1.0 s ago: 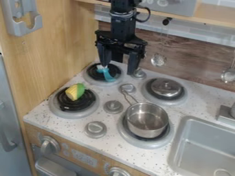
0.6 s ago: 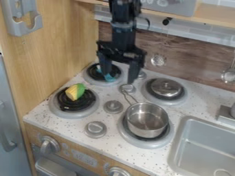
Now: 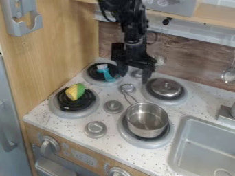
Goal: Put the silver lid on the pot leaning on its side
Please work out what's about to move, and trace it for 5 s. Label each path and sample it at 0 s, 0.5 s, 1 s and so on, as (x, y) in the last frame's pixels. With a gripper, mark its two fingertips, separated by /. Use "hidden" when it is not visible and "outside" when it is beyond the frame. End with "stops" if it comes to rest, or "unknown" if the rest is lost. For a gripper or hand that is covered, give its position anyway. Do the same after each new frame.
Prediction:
silver pot lid: (166, 87) (166, 87) (166, 87) (166, 87) (166, 87) (167, 89) (168, 91) (167, 89) (166, 81) (157, 96) (153, 103)
black robot gripper: (122, 76)/(144, 83) (135, 77)/(156, 84) (149, 79)/(168, 85) (153, 81)/(172, 86) (162, 85)/(179, 88) (163, 86)/(176, 88) (164, 86)/(172, 88) (164, 86)/(170, 87) (163, 79)/(169, 80) (154, 91)/(160, 93) (148, 93)/(160, 97)

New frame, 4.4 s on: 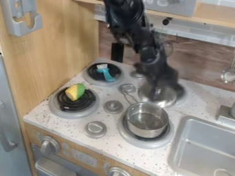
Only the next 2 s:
silver pot lid: (158, 94) (154, 102) (150, 109) (151, 115) (162, 111)
black robot gripper: (155, 90)/(160, 92) (149, 93)/(160, 96) (144, 96)/(159, 100) (140, 92)/(164, 99) (138, 85)/(162, 91)

